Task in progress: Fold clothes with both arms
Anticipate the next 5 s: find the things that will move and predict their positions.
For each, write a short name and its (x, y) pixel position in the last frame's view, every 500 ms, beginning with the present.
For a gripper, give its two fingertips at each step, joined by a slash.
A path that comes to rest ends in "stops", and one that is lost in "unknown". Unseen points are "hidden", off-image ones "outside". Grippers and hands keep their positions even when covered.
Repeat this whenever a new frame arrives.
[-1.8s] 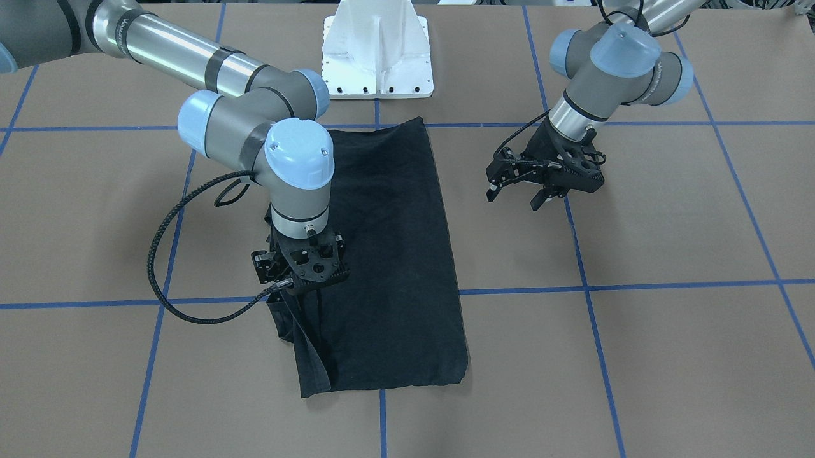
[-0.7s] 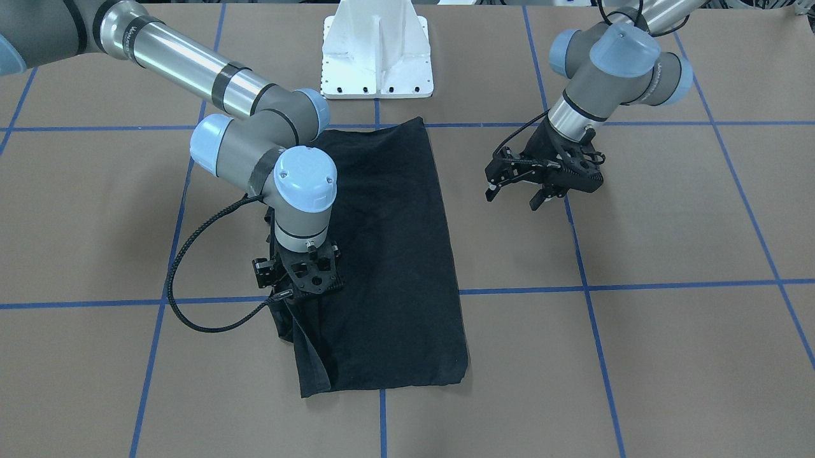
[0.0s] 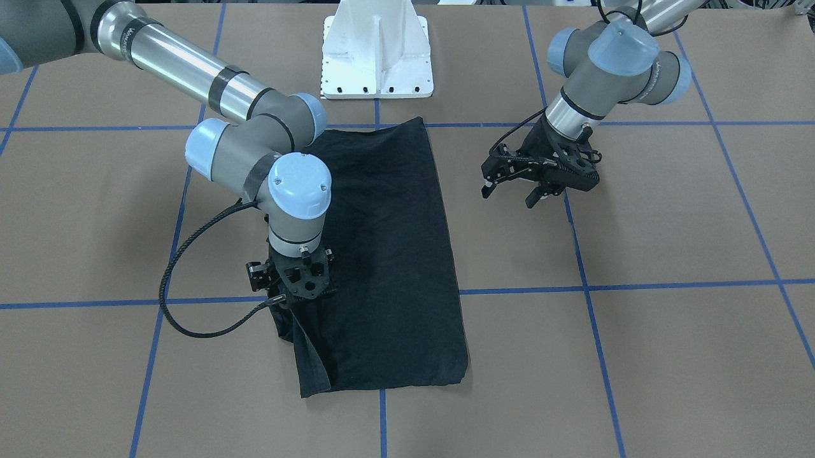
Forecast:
robot's left gripper: (524, 205)/(484, 195) (517, 203)/(477, 192) (510, 202)/(469, 191) (505, 199)/(464, 186) (507, 199)/(464, 185) (507, 197)/(464, 182) (505, 189)/(462, 173) (504, 186)/(461, 169) stops
robot's right gripper: (304, 284)/(266, 293) (275, 292)/(236, 302) (244, 299)/(202, 310) (271, 284)/(229, 296) (299, 269)/(259, 279) (325, 246)/(287, 255) (320, 217)/(282, 225) (304, 193)/(267, 201) (298, 168)/(264, 177) (299, 163)/(267, 172) (289, 172)/(260, 179)

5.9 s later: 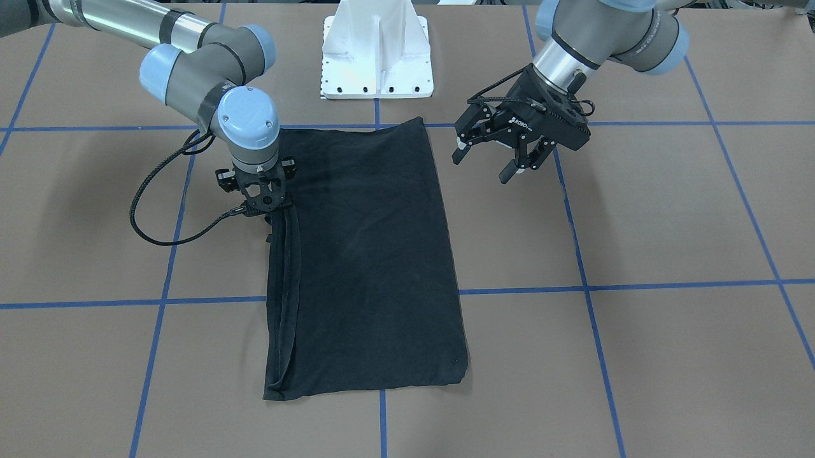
robot's right gripper: (275, 183)/(245, 190) (259, 185)/(228, 192) (270, 179)/(237, 187) (292, 178)/(260, 186) (288, 183)/(257, 192) (285, 189)/(253, 197) (274, 197)/(242, 205) (264, 198)/(231, 206) (280, 199)/(245, 207) (297, 215)/(262, 224) (294, 233)/(260, 243)

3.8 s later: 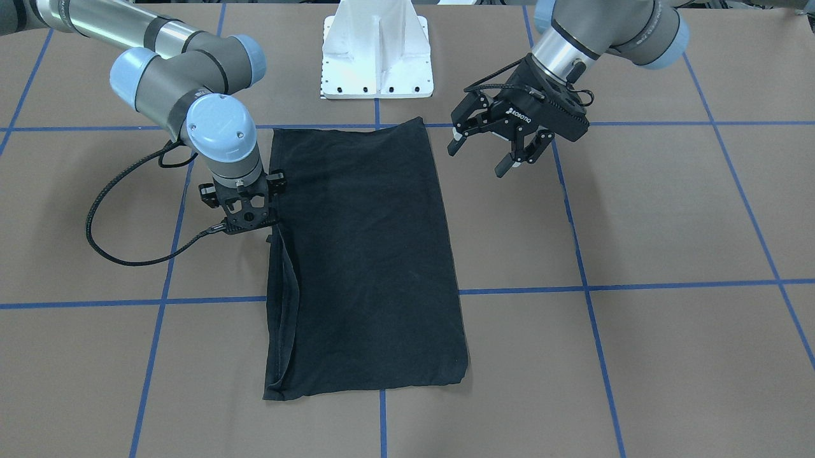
robot's right gripper: (270, 198)/(236, 206) (292, 207)/(256, 216) (297, 228)/(263, 238) (283, 242)/(249, 251) (259, 251)/(224, 259) (257, 253)/(221, 262) (289, 255)/(252, 266) (294, 271)/(259, 282) (288, 279)/(252, 289) (270, 289)/(233, 299) (264, 291)/(227, 301)

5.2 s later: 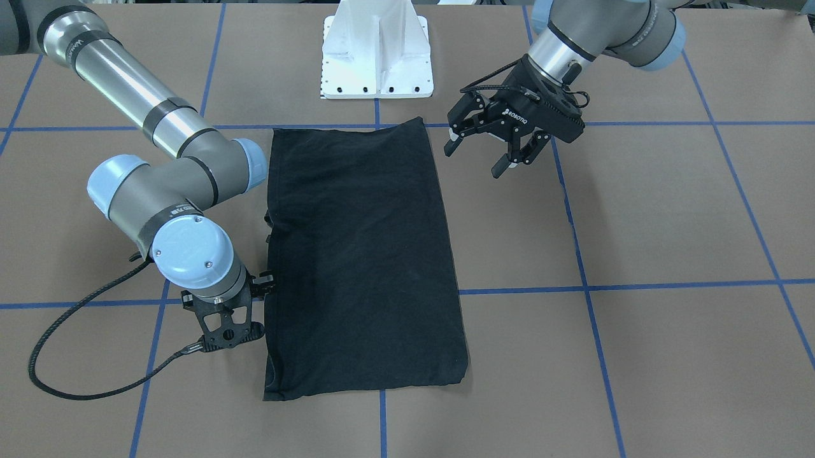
robot's left gripper: (492, 176)/(448, 155) (492, 176)/(448, 155) (493, 177)/(449, 156) (493, 178)/(449, 158) (492, 178)/(448, 158) (492, 179)/(448, 159) (490, 179)/(447, 159) (469, 161)/(429, 146) (432, 132)/(396, 120) (431, 120)/(399, 111) (435, 128)/(403, 123)
robot's right gripper: (260, 295)/(223, 304) (271, 303)/(232, 314) (274, 327)/(235, 340) (278, 340)/(240, 353) (273, 342)/(234, 354) (267, 343)/(228, 354) (277, 323)/(235, 335) (266, 272)/(221, 281) (239, 222)/(193, 231) (232, 194)/(187, 203) (232, 189)/(187, 198)

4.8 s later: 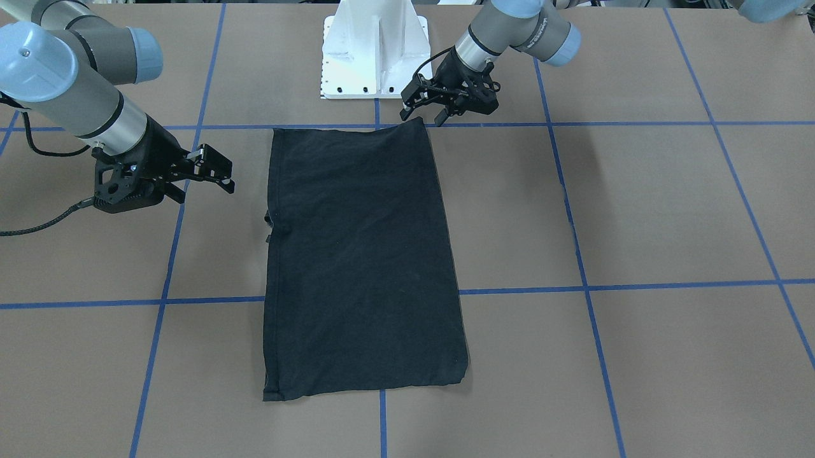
robot's left gripper: (434, 125)/(402, 119) (433, 127)/(403, 122) (423, 123)/(403, 120) (417, 121)/(398, 118) (418, 124)/(399, 121) (420, 130)/(402, 127) (413, 129)/(408, 128) (408, 124)/(407, 124) (404, 112)/(403, 112) stops
robot's right gripper: (232, 189)/(186, 199) (232, 188)/(187, 198) (232, 188)/(187, 198) (232, 189)/(187, 198) (232, 190)/(187, 199) (233, 190)/(188, 200) (233, 190)/(189, 200) (252, 181)/(209, 188) (290, 161)/(250, 162) (315, 148)/(278, 146) (306, 154)/(270, 149)

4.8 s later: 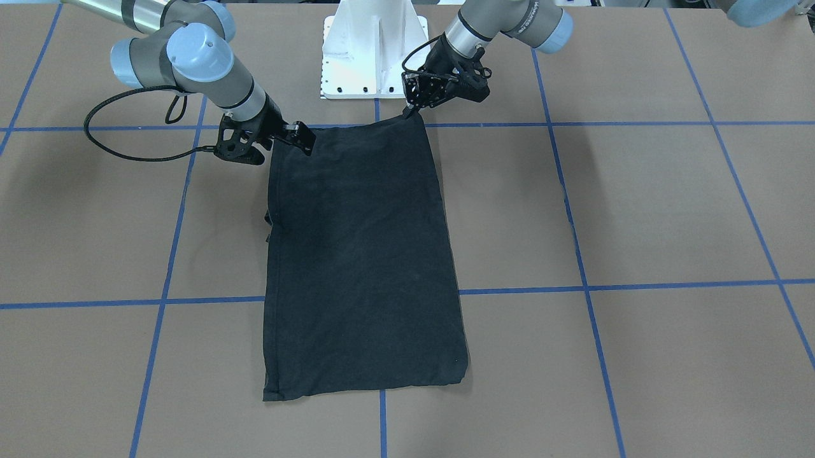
black folded garment: (362, 261) (362, 261) (362, 261) (362, 261) (362, 261) (362, 261) (362, 261) (362, 259) (363, 251) (364, 244) (363, 230)
robot's left gripper: (406, 117)/(405, 117) (404, 116)/(403, 116) (403, 115)/(402, 114) (403, 115)/(402, 114) (403, 115)/(402, 114) (403, 115)/(402, 114) (404, 115)/(402, 115) (404, 116)/(402, 115) (403, 115)/(402, 115) (403, 100)/(402, 99) (415, 98)/(414, 97)
robot's right gripper: (309, 152)/(273, 148) (303, 155)/(266, 149) (307, 146)/(271, 140) (309, 142)/(275, 135) (305, 144)/(274, 137) (300, 145)/(275, 139) (295, 147)/(278, 143) (294, 147)/(282, 144) (290, 146)/(289, 146) (293, 133)/(292, 132) (295, 98)/(294, 98)

